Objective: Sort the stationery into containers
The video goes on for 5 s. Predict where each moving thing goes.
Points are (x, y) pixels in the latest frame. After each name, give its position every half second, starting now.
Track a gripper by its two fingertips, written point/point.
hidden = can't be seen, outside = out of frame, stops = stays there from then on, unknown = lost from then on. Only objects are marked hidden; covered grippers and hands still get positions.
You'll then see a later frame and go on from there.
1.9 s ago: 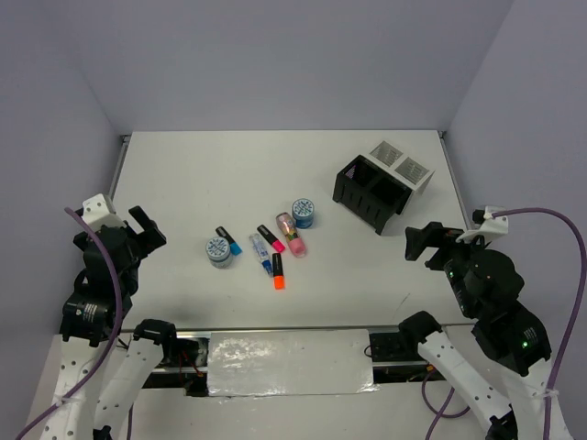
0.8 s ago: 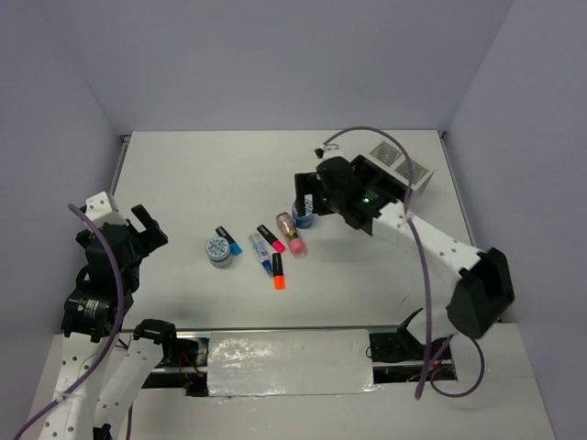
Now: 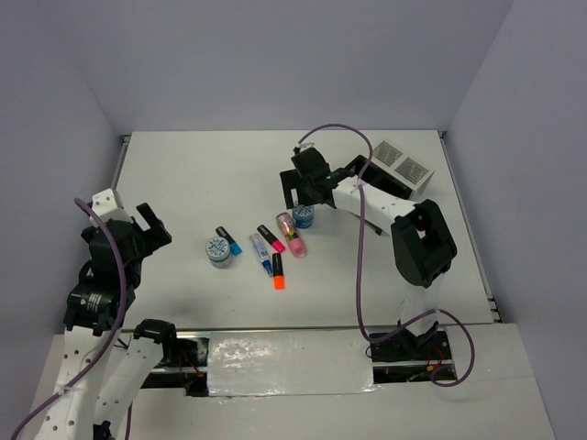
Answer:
blue jar with patterned lid: (303, 213) (303, 213) (304, 213) (310, 208) (314, 201) (355, 152) (386, 133) (393, 129) (387, 142) (386, 152) (387, 155)
clear pen tube with pink cap: (291, 235) (291, 235) (292, 235) (298, 232) (301, 231) (313, 228) (319, 226) (310, 228) (302, 230) (310, 228) (314, 227)
robot's right gripper: (291, 202)/(319, 196) (293, 209)/(317, 204) (296, 211)/(316, 206) (301, 206)/(322, 202) (306, 199)/(327, 195) (345, 144)/(369, 144) (381, 124)/(407, 128) (388, 121)/(412, 125) (381, 134)/(403, 138) (380, 143)/(402, 147) (382, 144)/(403, 149)

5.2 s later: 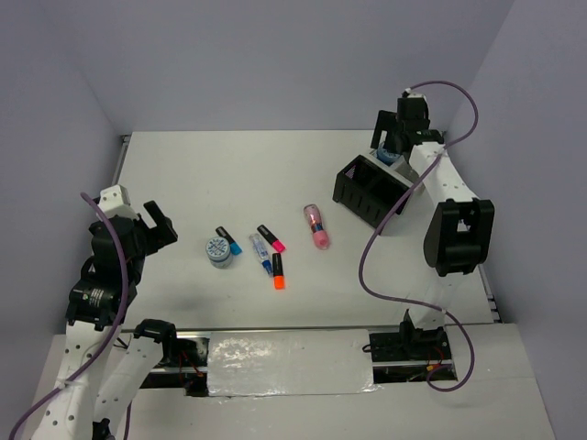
blue jar with patterned lid: (218, 252) (218, 252) (218, 252) (218, 252) (218, 252) hidden (223, 218) (357, 124) (391, 129) (387, 142) (386, 149)
clear pen tube with pink cap: (316, 226) (305, 229) (307, 229) (316, 226) (314, 227) (304, 230) (311, 228) (317, 226) (310, 228) (306, 229) (316, 226)
robot's left gripper: (135, 231)/(169, 218) (134, 232)/(169, 218) (109, 246)/(142, 225) (92, 256)/(124, 228) (94, 255)/(126, 228) (96, 252)/(128, 226) (96, 252)/(129, 226) (101, 248)/(134, 224) (105, 245)/(138, 222) stops
robot's right gripper: (379, 142)/(407, 148) (369, 140)/(398, 145) (252, 198)/(280, 184) (212, 251)/(234, 230) (208, 261)/(229, 239) (211, 263)/(226, 246) (220, 217)/(234, 204) (365, 109)/(388, 115) (383, 128)/(405, 135) (379, 141)/(401, 147) (379, 145)/(401, 151)

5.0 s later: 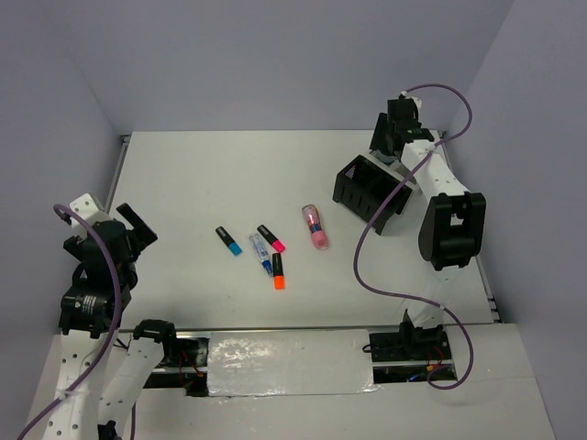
clear pen tube with pink cap: (316, 226) (314, 227) (307, 229) (310, 228) (316, 227) (312, 228) (306, 229) (325, 227) (349, 223) (354, 223) (354, 223)
robot's left gripper: (107, 243)/(140, 221) (107, 243)/(141, 221) (107, 243)/(141, 221) (107, 243)/(141, 221) (108, 243)/(142, 221) (139, 230)/(174, 218) (268, 207)/(298, 219) (285, 213)/(314, 216) (289, 230)/(318, 224) (307, 207)/(333, 222) (333, 204)/(339, 233)
robot's right gripper: (379, 145)/(401, 150) (380, 145)/(401, 151) (379, 145)/(401, 151) (374, 144)/(403, 151) (310, 194)/(340, 188) (307, 243)/(335, 235) (341, 225)/(374, 229) (368, 222)/(399, 229) (365, 230)/(396, 234) (365, 235)/(396, 236) (363, 236)/(393, 232)

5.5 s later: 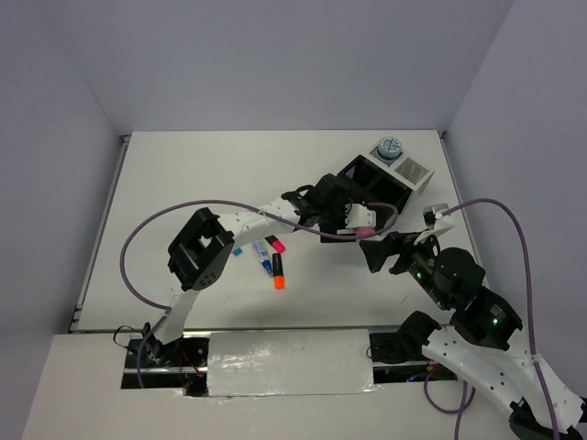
clear pen tube with pink cap: (354, 223) (354, 223) (354, 223) (355, 224) (354, 229) (351, 224) (346, 214) (339, 220) (335, 215) (364, 183) hidden
robot's left gripper: (340, 207)/(340, 237) (345, 205)/(344, 234) (348, 206)/(346, 234) (347, 212)/(344, 235) (344, 227)/(340, 244) (338, 242)/(338, 260) (330, 221)/(342, 236) (326, 229)/(336, 245) (325, 225)/(336, 240) (281, 207)/(312, 216) (179, 231)/(215, 234)
robot's right gripper: (359, 238)/(390, 232) (357, 237)/(388, 231) (367, 236)/(397, 230) (369, 237)/(399, 230) (372, 237)/(402, 230) (385, 235)/(413, 229) (395, 204)/(421, 212) (335, 192)/(362, 198) (330, 200)/(342, 203) (356, 169)/(371, 172) (410, 145)/(426, 150)

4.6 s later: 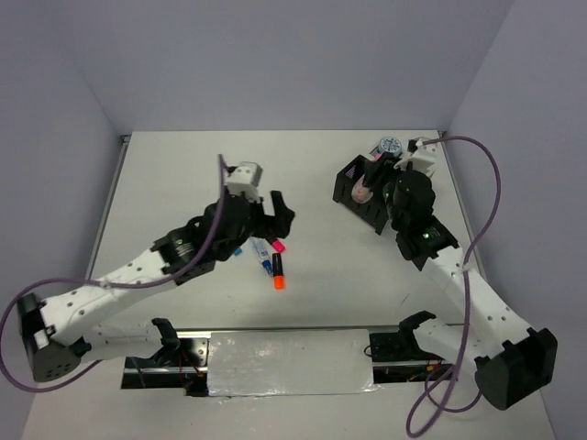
clear pen tube with pink cap: (369, 178) hidden hidden hidden hidden (407, 178) stops
robot's left gripper: (261, 208)/(294, 212) (180, 237)/(216, 241) (193, 246)/(226, 256) (196, 246)/(228, 256) (191, 247)/(226, 248) (194, 246)/(227, 235) (202, 233)/(234, 225) (235, 231)/(265, 223) (243, 247)/(266, 238) (247, 246)/(268, 237) (248, 250)/(264, 244)
robot's right gripper: (369, 161)/(386, 165) (413, 141)/(430, 147) (414, 139)/(430, 144) (407, 146)/(431, 155) (402, 137)/(431, 152) (314, 211)/(344, 210) (273, 255)/(298, 247) (320, 231)/(348, 231) (328, 246)/(356, 245) (326, 251)/(353, 249) (326, 252)/(353, 250)

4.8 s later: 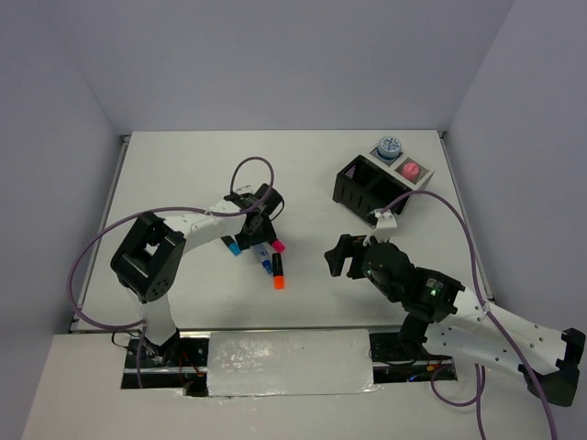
clear glue bottle with blue cap: (261, 255) (259, 254) (275, 243) (295, 231) (302, 229) (307, 227) (308, 225) (321, 216) (351, 177) (362, 166) (361, 172)
robot's left gripper: (248, 247)/(267, 239) (251, 248)/(260, 244) (259, 240)/(270, 234) (291, 228)/(298, 217) (300, 227)/(305, 215) (301, 226)/(306, 214) (300, 228)/(310, 205) (279, 208)/(296, 180) (193, 196)/(226, 182) (183, 223)/(219, 225) (185, 231)/(220, 233)
robot's right gripper: (326, 252)/(353, 249) (326, 253)/(353, 251) (325, 253)/(351, 250) (306, 258)/(326, 243) (296, 242)/(315, 224) (302, 231)/(314, 222) (304, 225)/(314, 218) (314, 219)/(325, 213) (359, 157)/(371, 157) (359, 157)/(370, 157) (359, 167)/(369, 167)

